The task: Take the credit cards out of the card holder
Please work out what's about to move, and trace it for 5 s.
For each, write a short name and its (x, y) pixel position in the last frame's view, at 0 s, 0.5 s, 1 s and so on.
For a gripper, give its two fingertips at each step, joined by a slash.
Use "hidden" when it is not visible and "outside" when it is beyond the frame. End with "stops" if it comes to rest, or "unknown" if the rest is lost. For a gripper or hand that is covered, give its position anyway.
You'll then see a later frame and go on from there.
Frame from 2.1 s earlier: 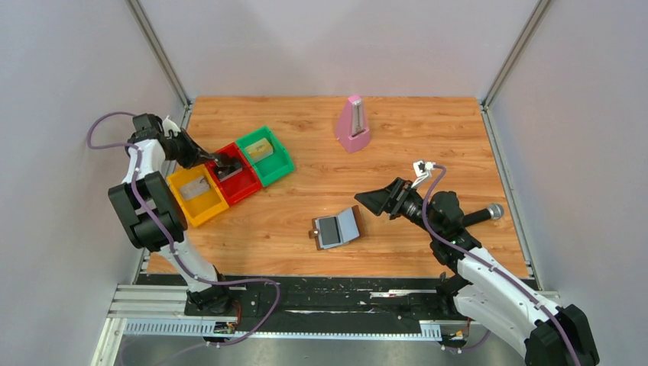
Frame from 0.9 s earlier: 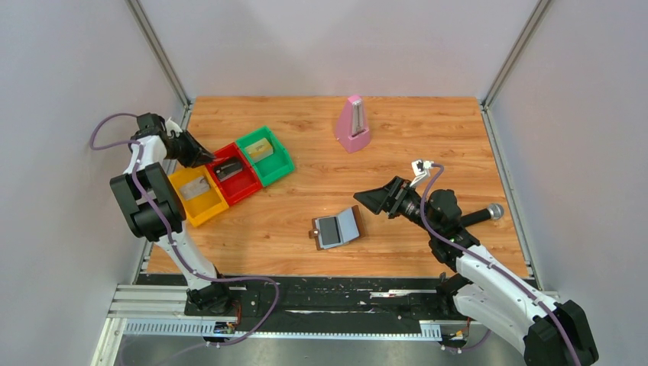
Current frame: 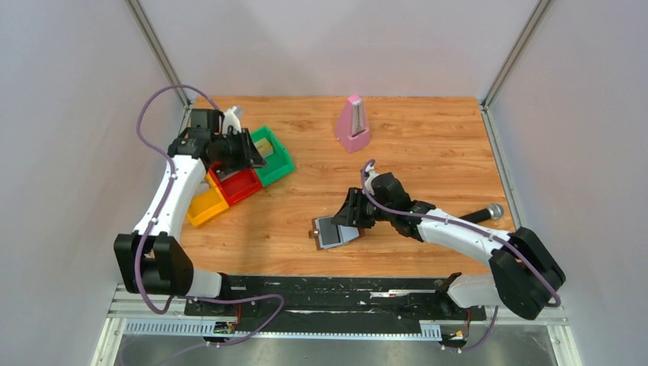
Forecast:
black credit card: (328, 232) (328, 232) (328, 232) (329, 232) (329, 231) (330, 231) (331, 231) (332, 232) (334, 232) (341, 232) (350, 222)
robot's left gripper: (262, 166)/(267, 164) (297, 221)/(300, 221) (319, 224)/(321, 224) (323, 227)/(324, 226) stops
robot's right gripper: (333, 221)/(341, 222) (333, 227)/(338, 227) (334, 230)/(338, 230) (334, 227)/(337, 228) (335, 228)/(338, 228) (337, 228)/(340, 228) (339, 229)/(340, 229) (338, 230)/(338, 230) (342, 232)/(342, 232) (348, 230)/(348, 230) (357, 223)/(357, 223)

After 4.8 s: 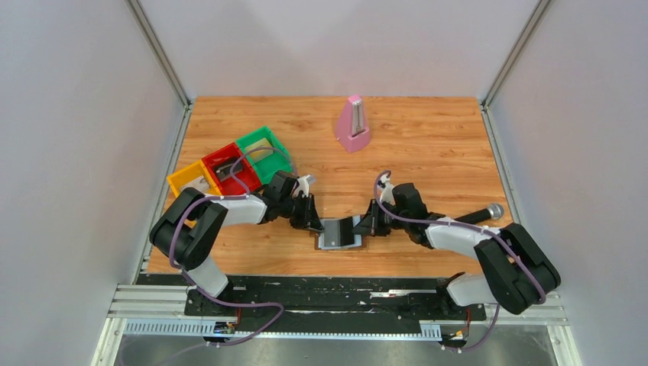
black credit card: (345, 232) (356, 212) (342, 222) (328, 231) (329, 231) (329, 231) (330, 230) (331, 227) stops
robot's left gripper: (323, 231)/(325, 231) (324, 226)/(330, 225) (325, 202)/(335, 197) (316, 205)/(326, 200) (311, 230)/(318, 227) (315, 225)/(321, 224) (317, 226)/(321, 225) stops
robot's right gripper: (353, 230)/(353, 230) (362, 213)/(362, 213) (352, 203)/(352, 203) (344, 202)/(350, 197) (336, 222)/(341, 221) stops

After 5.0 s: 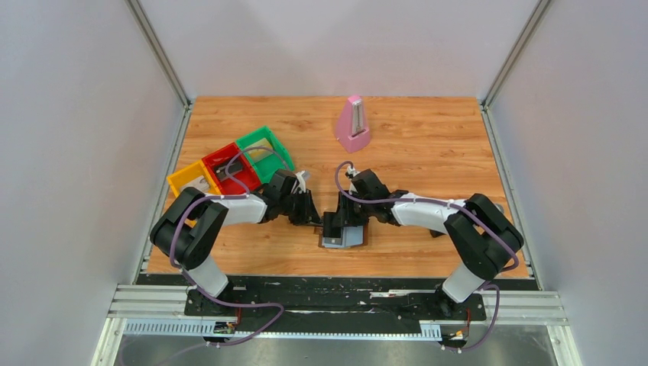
robot's left gripper: (321, 225)/(324, 224) (322, 225)/(325, 224) (323, 225)/(327, 223) (327, 224)/(330, 223) (332, 219)/(336, 218) (331, 221)/(334, 220) (325, 228)/(330, 227) (324, 225)/(325, 225) (322, 221)/(322, 221) (315, 222)/(320, 221) (315, 236)/(321, 234)

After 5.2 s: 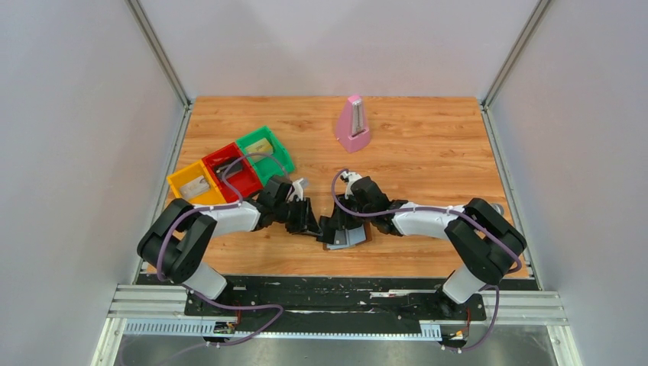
black credit card: (327, 230) (330, 229) (328, 218) (329, 210) (329, 208) (330, 212) hidden (337, 185) (331, 192) (326, 189) (310, 180)
robot's left gripper: (318, 235)/(323, 234) (325, 233)/(325, 233) (324, 223)/(324, 223) (325, 213)/(325, 213) (324, 209)/(324, 209) (311, 209)/(318, 202) (296, 203)/(304, 200) (304, 202)/(312, 202) (312, 201)/(319, 201) (319, 200)/(319, 200) (302, 188)/(302, 188)
robot's right gripper: (329, 224)/(335, 222) (329, 223)/(335, 222) (332, 220)/(339, 213) (329, 227)/(335, 213) (331, 215)/(333, 213) (334, 208)/(334, 208) (338, 203)/(338, 203) (345, 192)/(345, 192) (342, 198)/(342, 198) (341, 196)/(341, 196) (342, 197)/(348, 193)

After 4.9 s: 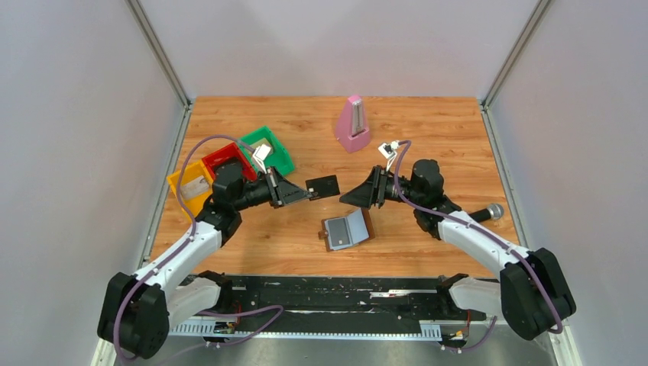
black credit card: (322, 187) (260, 153) (228, 163) (228, 165) (228, 166) (228, 167) (229, 168) hidden hidden hidden hidden
robot's left gripper: (310, 193)/(310, 193) (252, 162)/(252, 162) (222, 162)/(222, 162) (223, 166)/(223, 166) (223, 166)/(223, 166) (219, 166)/(222, 164) (216, 167)/(220, 162) (219, 156)/(224, 152) (276, 190)/(281, 188) (278, 199)/(284, 197) (278, 200)/(283, 199)
robot's right gripper: (340, 197)/(345, 194) (346, 200)/(356, 193) (349, 205)/(359, 196) (350, 207)/(360, 198) (351, 207)/(361, 197) (351, 206)/(361, 196) (350, 204)/(363, 197) (348, 202)/(364, 202) (336, 225)/(348, 225) (328, 233)/(348, 229) (332, 234)/(350, 229)

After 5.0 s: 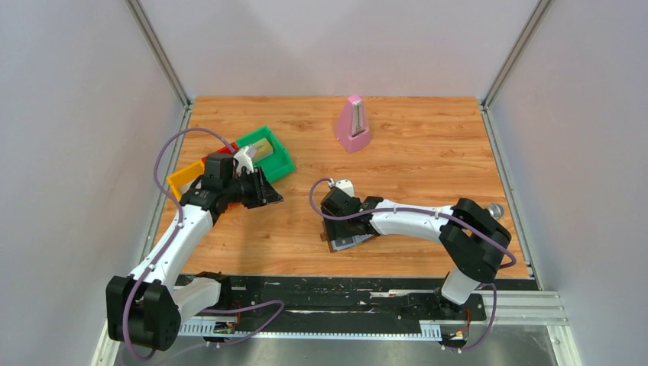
brown card holder: (348, 232) (347, 232) (347, 232) (347, 232) (342, 234) (336, 237) stops
robot's left gripper: (278, 200)/(283, 199) (277, 200)/(283, 198) (277, 200)/(283, 199) (278, 202)/(283, 201) (283, 207)/(289, 206) (303, 219)/(307, 218) (316, 222)/(318, 221) stops
robot's right gripper: (332, 234)/(350, 229) (331, 234)/(349, 230) (331, 235)/(350, 228) (331, 241)/(349, 234) (328, 243)/(343, 237) (321, 245)/(335, 241) stops

